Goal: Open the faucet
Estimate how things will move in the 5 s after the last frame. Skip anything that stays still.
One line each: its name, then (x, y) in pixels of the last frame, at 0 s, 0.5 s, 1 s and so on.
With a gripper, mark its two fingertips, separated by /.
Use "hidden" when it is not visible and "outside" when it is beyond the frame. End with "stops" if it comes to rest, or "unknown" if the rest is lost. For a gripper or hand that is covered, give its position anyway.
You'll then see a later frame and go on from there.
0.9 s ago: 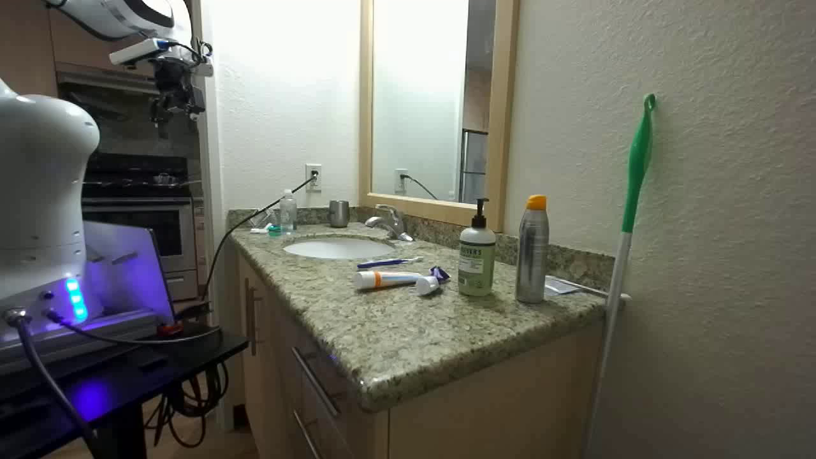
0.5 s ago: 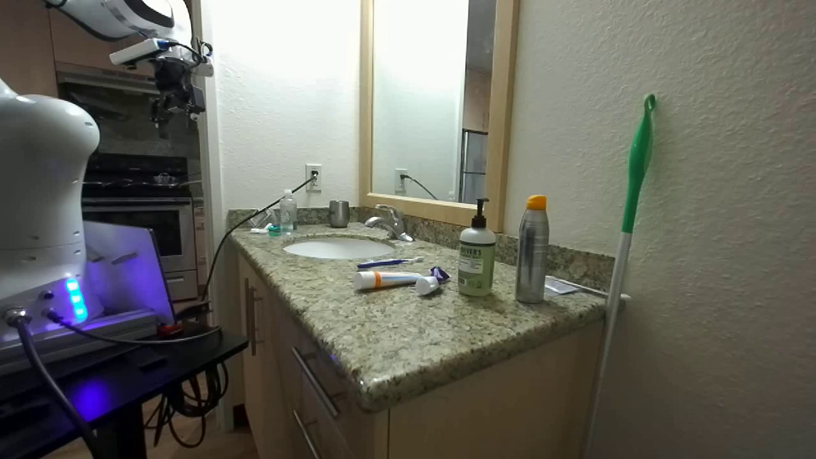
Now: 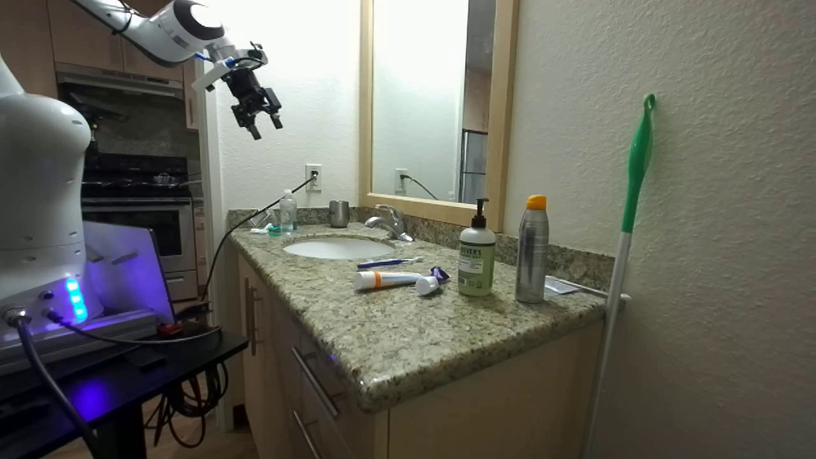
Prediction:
gripper: (279, 129)/(259, 139) (318, 140)/(301, 147) (339, 160)/(326, 166) (342, 175)/(330, 180) (370, 182)/(360, 184) (376, 193)/(368, 193) (386, 202)/(379, 204) (384, 205)/(378, 208) (381, 207)/(378, 208) (380, 205)/(379, 205) (390, 184)/(389, 182)

